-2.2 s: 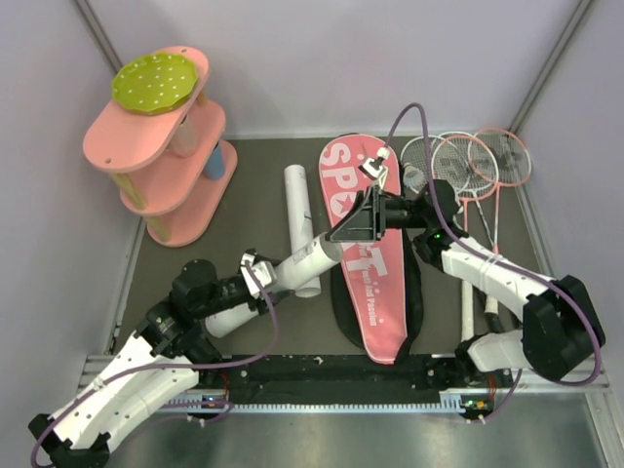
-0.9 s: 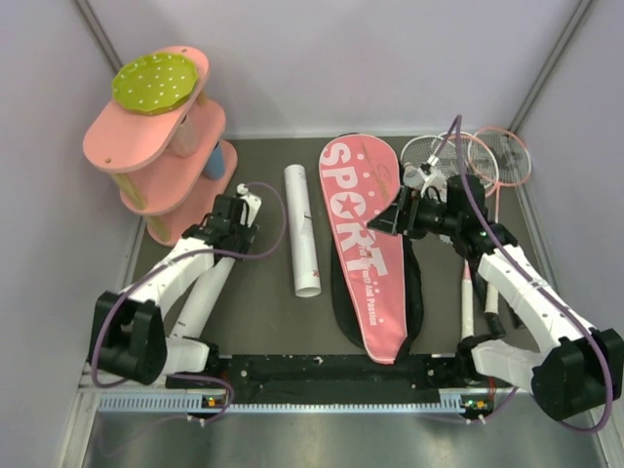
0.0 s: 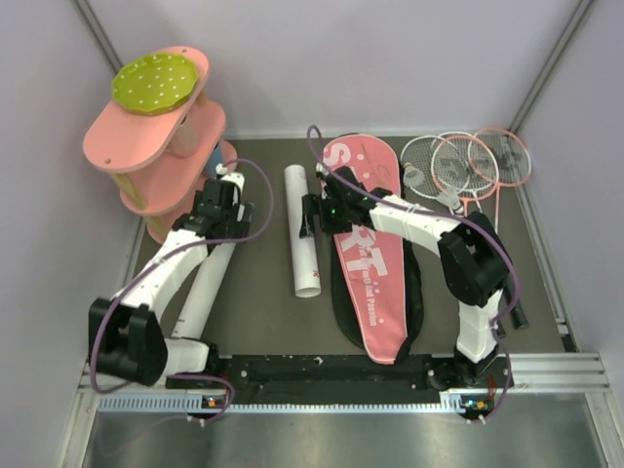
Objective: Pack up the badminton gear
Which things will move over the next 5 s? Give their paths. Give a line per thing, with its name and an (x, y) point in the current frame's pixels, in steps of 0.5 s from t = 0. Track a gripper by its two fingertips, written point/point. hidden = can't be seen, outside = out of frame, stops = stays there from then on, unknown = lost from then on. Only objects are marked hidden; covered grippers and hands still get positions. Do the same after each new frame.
white shuttlecock tube: (302, 231) (305, 235) (309, 241) (308, 255) (307, 267) stops
clear plastic tube lid: (308, 292) (329, 294) (358, 298) (370, 301) (374, 298) (365, 258) (356, 225) stops
robot's left gripper: (205, 225)/(237, 232) (224, 210)/(255, 216) (277, 233)/(296, 265) (324, 252)/(321, 289) (332, 261)/(329, 282) (318, 253)/(327, 273) (316, 250)/(329, 265) stops
robot's right gripper: (301, 236)/(324, 233) (301, 271)/(321, 265) (338, 270)/(348, 266) (341, 290)/(346, 288) (342, 289)/(348, 289) (368, 232)/(383, 222) (357, 236)/(361, 233) (350, 229)/(350, 229) (367, 196)/(367, 196) (357, 216)/(360, 211) (347, 228)/(347, 228)

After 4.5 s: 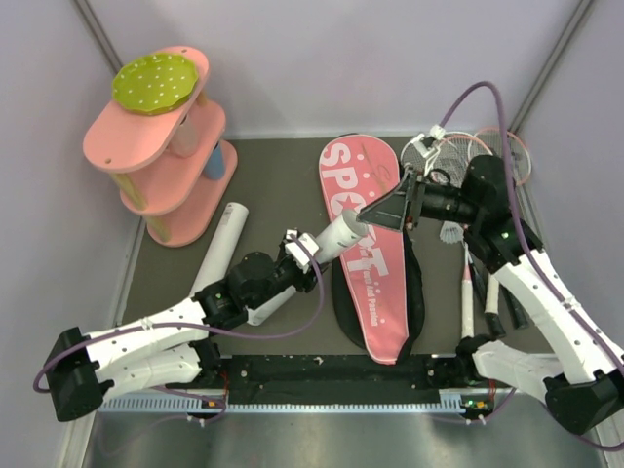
white shuttlecock tube: (306, 267) (305, 268) (306, 268) (306, 269) (298, 272) (299, 277) (298, 280) (297, 279) (295, 278) (296, 281) (298, 285)
clear plastic tube lid: (356, 221) (354, 222) (356, 222) (378, 204) (427, 268) (437, 285) stops
white shuttlecock: (451, 231) (451, 231) (451, 231) (451, 231) (451, 231) hidden hidden (448, 231) (399, 219) hidden hidden
robot's left gripper: (315, 248)/(329, 263) (316, 248)/(330, 264) (318, 248)/(332, 263) (317, 248)/(331, 263) (307, 251)/(321, 267) (311, 257)/(324, 274) (310, 261)/(323, 278) (310, 259)/(323, 276) (304, 257)/(316, 274) (307, 262)/(318, 279) (310, 266)/(320, 284)
robot's right gripper: (357, 215)/(360, 211) (347, 229)/(347, 228) (350, 224)/(350, 224) (370, 198)/(370, 198) (430, 279)/(430, 279) (426, 242)/(449, 256) (436, 225)/(450, 236) (442, 223)/(442, 223) (396, 222)/(396, 222) (360, 250)/(360, 250) (333, 262)/(340, 257)

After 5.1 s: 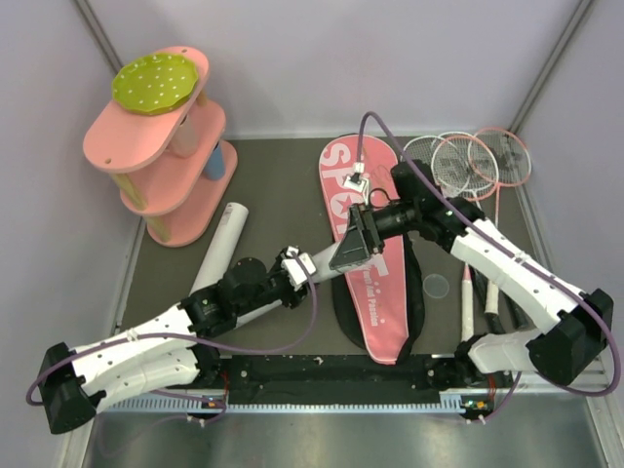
white shuttlecock: hidden hidden (413, 176) (413, 176) (404, 190) (386, 215) hidden hidden hidden hidden hidden
robot's left gripper: (309, 266)/(319, 284) (305, 259)/(318, 275) (302, 255)/(316, 272) (303, 255)/(316, 271) (304, 255)/(318, 271) (305, 254)/(318, 270) (309, 258)/(321, 275) (311, 261)/(323, 278) (313, 262)/(324, 280) (308, 260)/(320, 278) (304, 258)/(317, 274)
robot's right gripper: (329, 265)/(336, 261) (334, 228)/(340, 229) (394, 164)/(408, 181) (407, 163)/(418, 181) (411, 162)/(411, 162) (386, 198)/(386, 198) (363, 244)/(363, 244) (369, 233)/(369, 233) (328, 253)/(338, 248) (322, 252)/(331, 248) (406, 181)/(426, 195)

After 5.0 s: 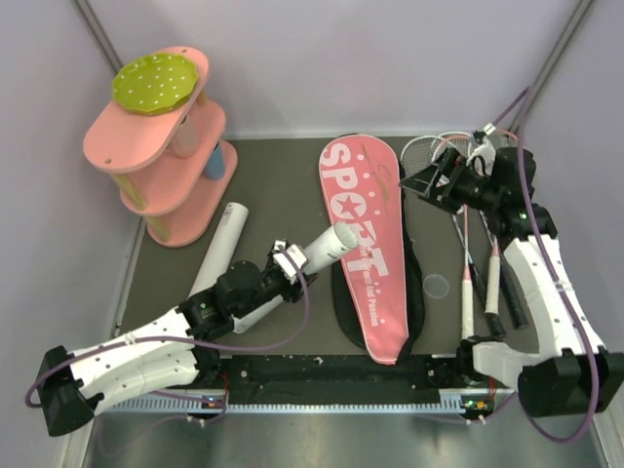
clear plastic tube lid: (436, 286) (436, 286) (436, 286) (436, 286) (436, 286) (436, 286) (436, 286) (436, 286) (436, 286) (436, 286) (425, 276)
white shuttlecock: (449, 199) (449, 199) (445, 196) (406, 173) (370, 218) hidden hidden hidden hidden hidden hidden
robot's left gripper: (304, 258)/(318, 274) (305, 260)/(318, 276) (307, 261)/(320, 278) (309, 260)/(322, 276) (309, 259)/(322, 275) (312, 262)/(324, 279) (316, 265)/(327, 284) (312, 259)/(325, 276) stops
robot's right gripper: (402, 182)/(419, 194) (446, 186)/(470, 199) (462, 197)/(462, 197) (416, 159)/(416, 159) (369, 216)/(369, 216) (354, 238)/(362, 237) (329, 263)/(340, 257) (363, 222)/(384, 217) (422, 260)/(441, 269) (430, 270)/(437, 276) (431, 275)/(431, 275)

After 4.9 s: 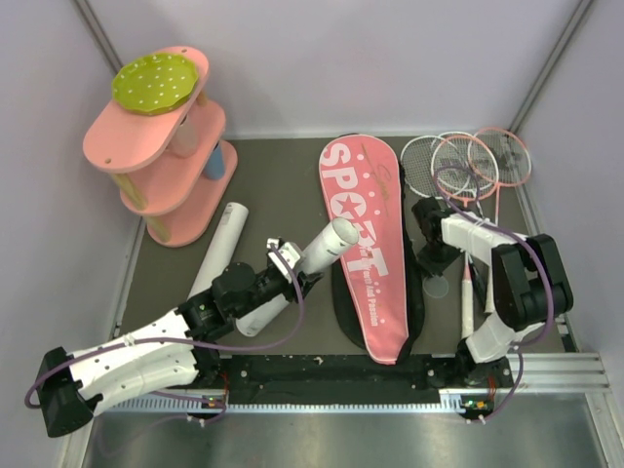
white shuttlecock tube: (297, 277) (300, 281) (303, 285) (303, 285) (303, 285) (302, 289) (300, 298) (298, 304) (297, 306) (299, 297) (301, 288)
clear plastic tube lid: (436, 286) (400, 252) (364, 218) (361, 241) (362, 247) (363, 258) (363, 281) (361, 297) (358, 303) (347, 275) (336, 245)
robot's left gripper: (309, 257)/(323, 273) (310, 257)/(323, 273) (318, 265)/(329, 283) (318, 267)/(328, 286) (319, 268)/(329, 287) (319, 270)/(328, 289) (320, 284)/(326, 307) (323, 293)/(326, 317) (324, 297)/(326, 321) (321, 277)/(328, 299) (314, 266)/(325, 284)
robot's right gripper: (430, 276)/(430, 277) (412, 225)/(412, 225) (362, 225)/(362, 225) (362, 252)/(362, 252) (363, 257)/(363, 257) (357, 263)/(357, 263) (353, 290)/(353, 290) (346, 308)/(346, 308) (340, 315)/(340, 315) (322, 270)/(322, 270) (323, 243)/(324, 240)

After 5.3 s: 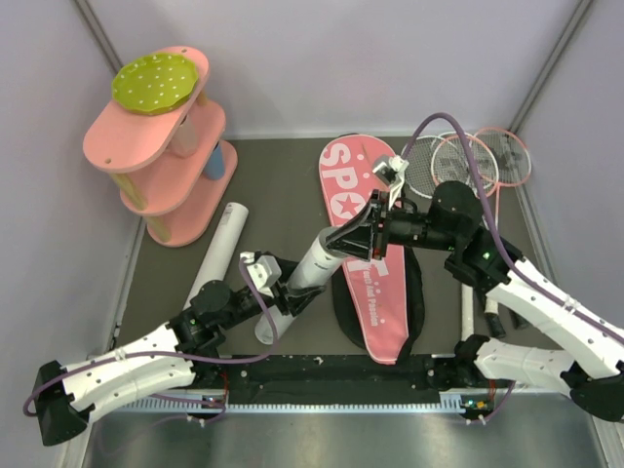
clear plastic tube lid: (333, 241) (337, 238) (345, 238) (351, 241) (350, 242) stops
robot's right gripper: (325, 243)/(326, 239) (345, 220)/(361, 210) (350, 232)/(356, 230) (372, 228)/(372, 228) (362, 228)/(362, 228) (354, 234)/(354, 234) stops

